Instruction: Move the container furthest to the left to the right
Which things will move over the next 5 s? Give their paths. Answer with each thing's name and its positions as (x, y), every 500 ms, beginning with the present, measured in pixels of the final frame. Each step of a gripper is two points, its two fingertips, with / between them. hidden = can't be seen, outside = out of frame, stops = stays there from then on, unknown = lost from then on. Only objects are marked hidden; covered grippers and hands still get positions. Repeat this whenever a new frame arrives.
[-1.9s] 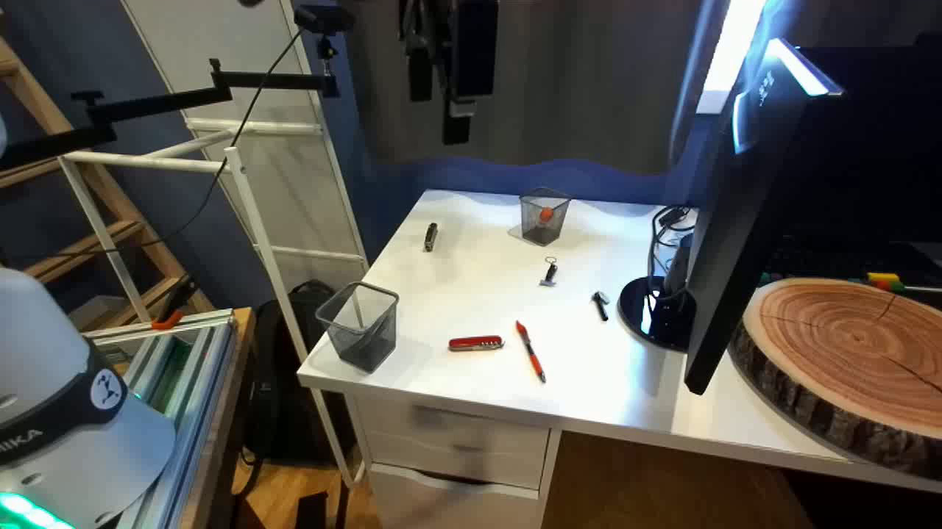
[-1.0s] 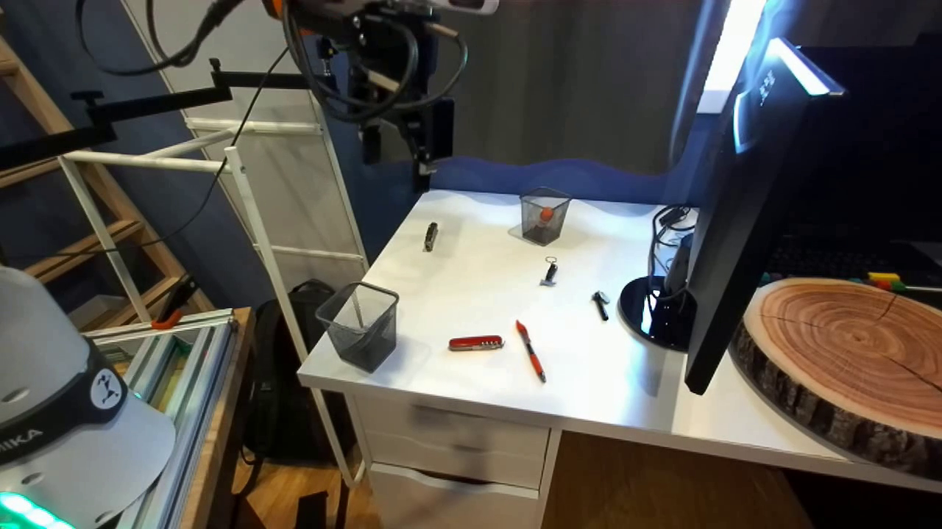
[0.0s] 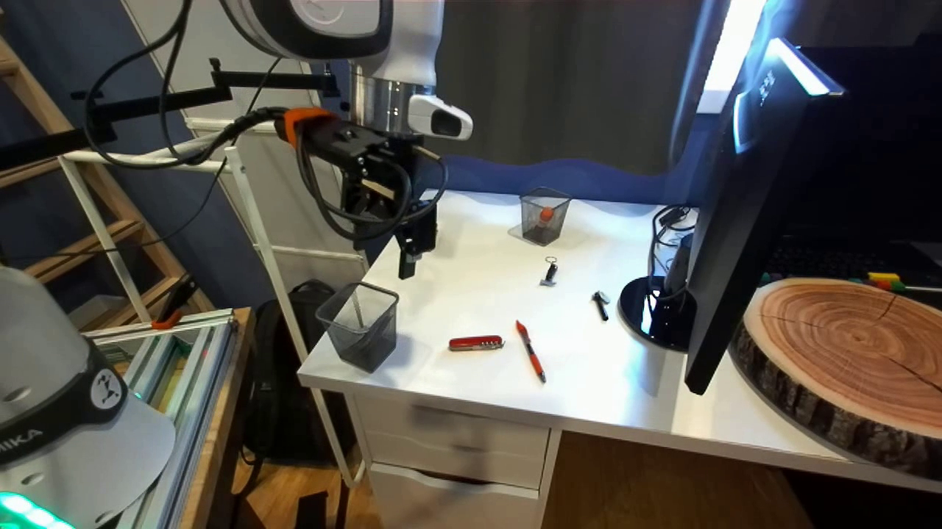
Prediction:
gripper: (407, 276)/(365, 250) (420, 298)/(377, 274) (420, 306)/(372, 284) (408, 310)/(378, 296) (406, 311)/(368, 293) (412, 311)/(364, 287) (404, 304)/(356, 279) (397, 236)/(355, 213) (397, 238)/(354, 216) (402, 286)/(356, 261) (422, 332)/(380, 308)

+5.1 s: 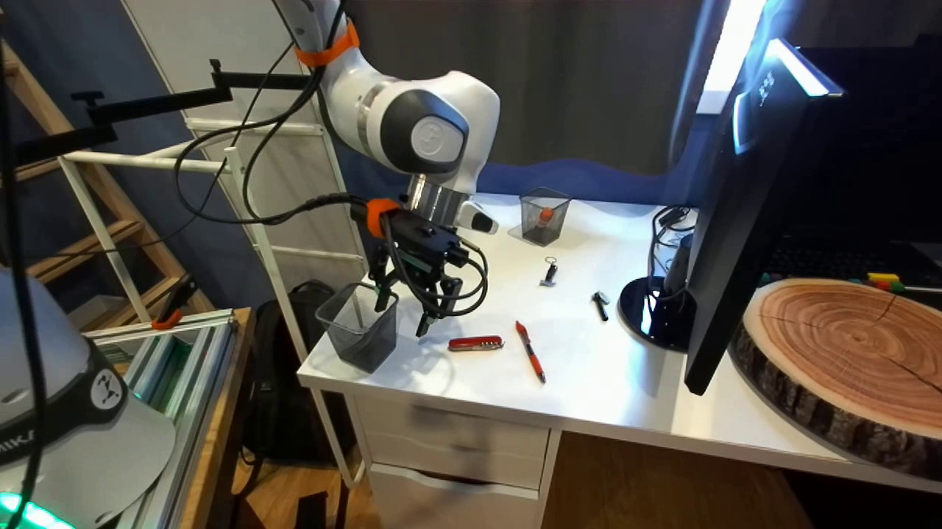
black mesh container: (359, 326) (369, 325) (386, 304) (427, 280) (491, 263) (536, 246) (559, 239) (574, 242) (587, 241) (593, 216) (590, 220)
gripper: (422, 334)/(383, 311) (415, 327)/(399, 318) (407, 316)/(402, 313) (444, 284)/(440, 279) (490, 281)/(488, 276) (571, 252)/(569, 247) (567, 244)/(566, 239) (590, 234)/(590, 230) (596, 244)/(596, 241) (602, 218)/(602, 214) (593, 222)/(594, 219)

